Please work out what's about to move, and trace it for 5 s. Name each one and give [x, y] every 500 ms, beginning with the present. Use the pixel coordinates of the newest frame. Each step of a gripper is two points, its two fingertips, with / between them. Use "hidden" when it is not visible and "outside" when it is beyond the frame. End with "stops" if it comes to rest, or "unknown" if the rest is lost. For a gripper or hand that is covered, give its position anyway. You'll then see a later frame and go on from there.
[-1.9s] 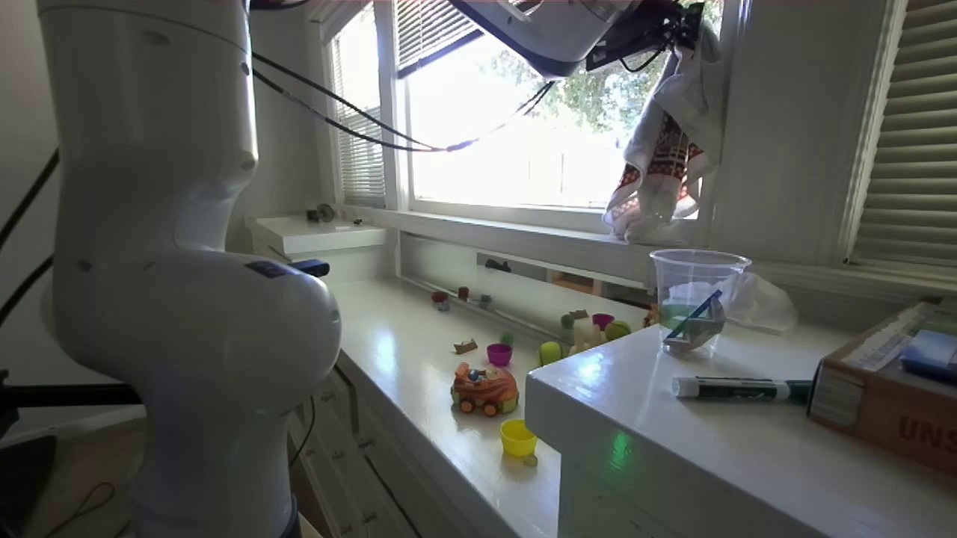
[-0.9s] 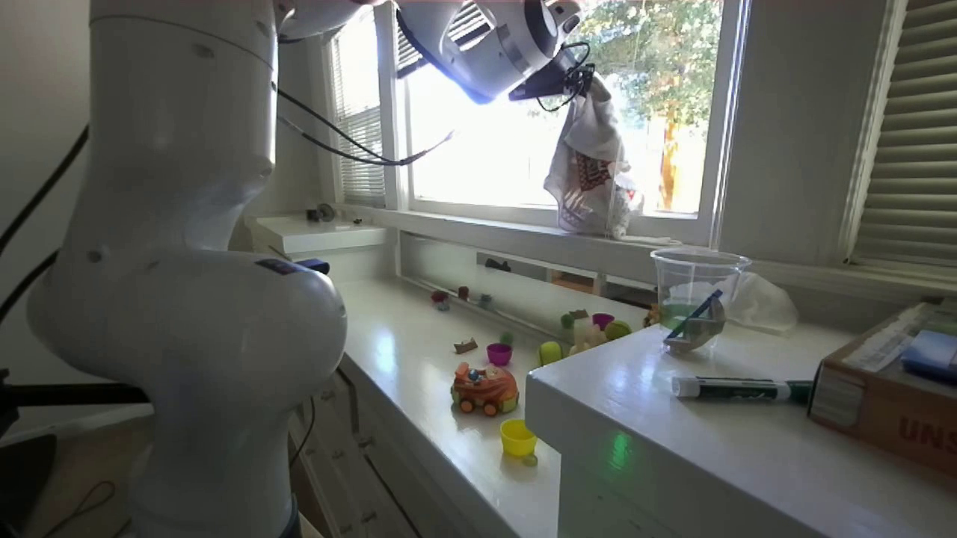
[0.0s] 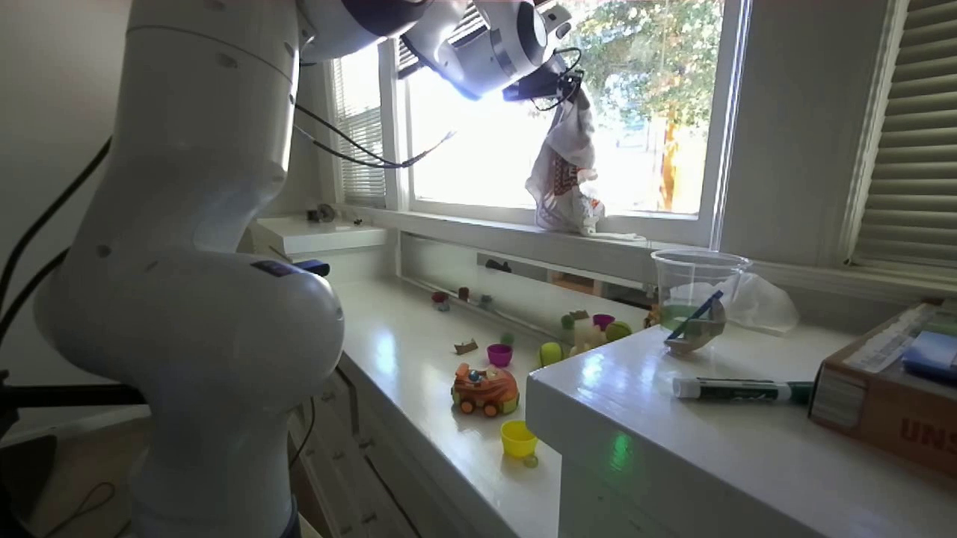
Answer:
white towel with red pattern: [565, 170] [605, 159] [654, 154] [643, 164] [607, 169] [558, 139] [551, 113] [620, 98] [722, 81] [834, 93] [913, 154]
gripper: [573, 104]/[570, 105] [618, 89]/[615, 90] [685, 71]/[681, 72] [633, 101]/[630, 102] [590, 103]/[586, 103] [542, 54]/[538, 54] outside outside outside outside outside

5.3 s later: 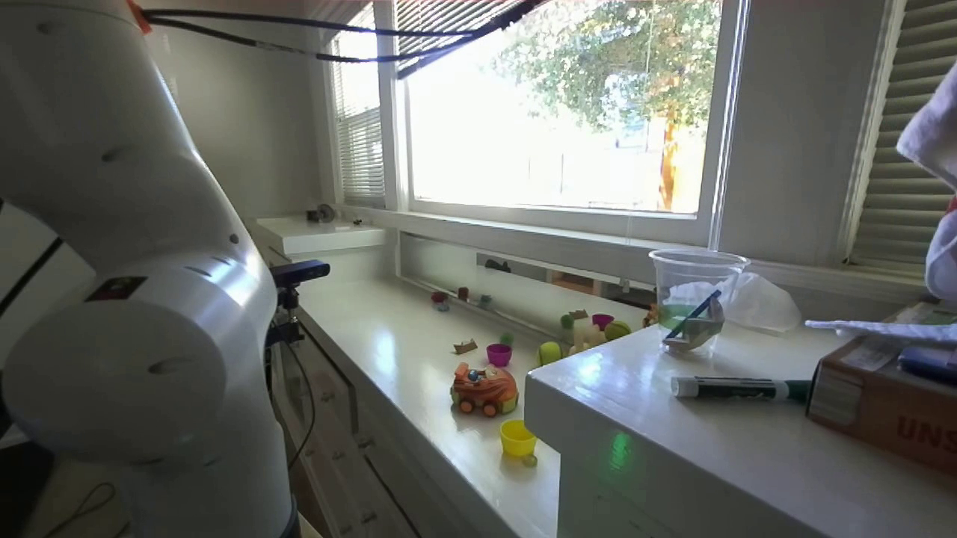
white towel with red pattern: [939, 209] [921, 258] [910, 273] [906, 280] stops
gripper: outside outside outside outside outside outside/[928, 83] [821, 51]/[762, 50] [679, 124]/[632, 121] [644, 184]/[597, 186] [638, 214]/[592, 216] [638, 213]/[593, 215]

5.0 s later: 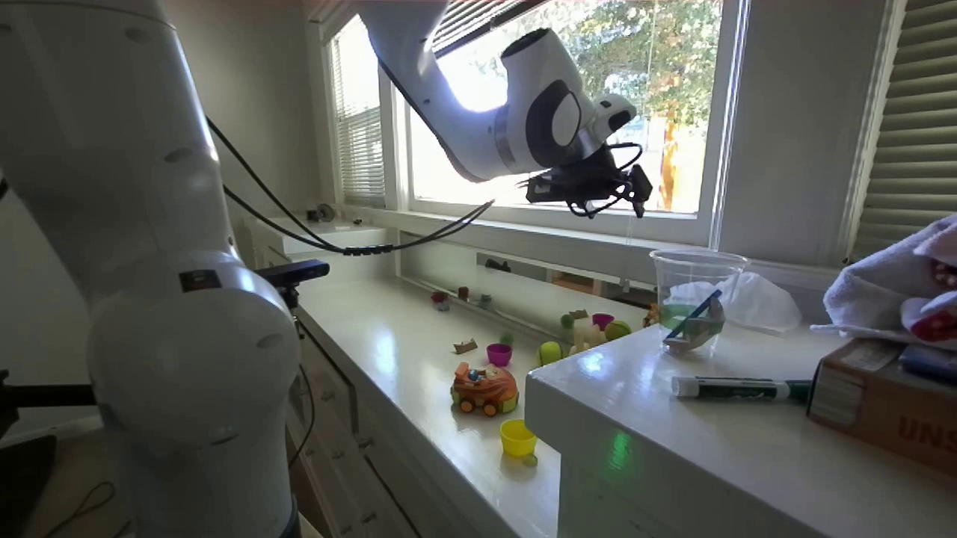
thin white blind cord: [640, 143] [640, 143] [640, 143] [640, 143] [640, 143] [640, 143] [640, 143] [640, 143] [640, 143] [618, 142] [570, 138]
gripper: [638, 213]/[593, 215] [650, 200]/[605, 203] [657, 198]/[619, 201] [642, 202]/[630, 203] [633, 202]/[632, 202] [640, 201]/[622, 202] [654, 194]/[612, 198] [652, 199]/[620, 202] [639, 203]/[632, 204] [625, 203]/[624, 203] [552, 194]/[551, 194]

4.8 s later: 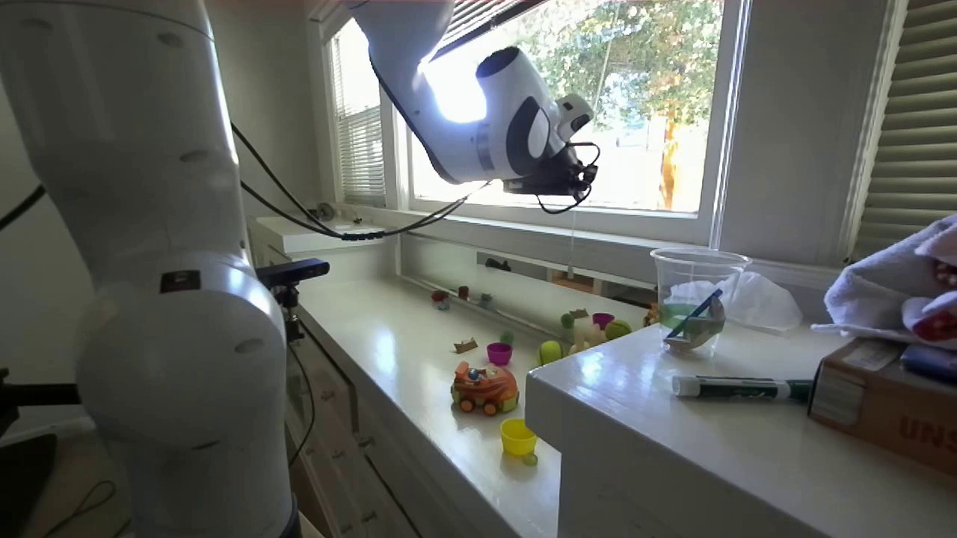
white slatted window blind: [453, 25] [453, 25] [453, 25] [453, 25] [453, 25] [467, 28] [515, 38] [542, 52] [552, 68] [558, 83] [559, 97]
thin white blind cord: [589, 140] [542, 135] [538, 133] [530, 133] [523, 133] [516, 119] [528, 93] [539, 71] [548, 52] [569, 36] [599, 22]
gripper: [577, 199]/[577, 199] [526, 189]/[526, 189] [523, 190]/[523, 190] [515, 190]/[515, 190] [506, 192]/[506, 192] [501, 165]/[501, 165] [525, 115]/[524, 115] [542, 62]/[541, 62] [548, 16]/[547, 16] outside outside

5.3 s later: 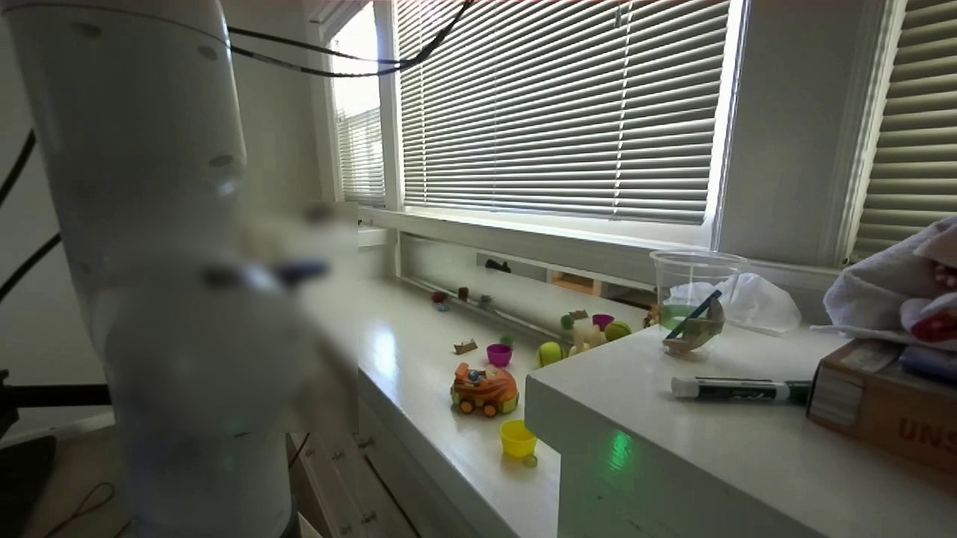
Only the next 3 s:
thin white blind cord: [619, 12] [664, 4] hidden [652, 2] stops
gripper: outside outside outside outside outside [611, 88]/[575, 87] [584, 132]/[550, 127]

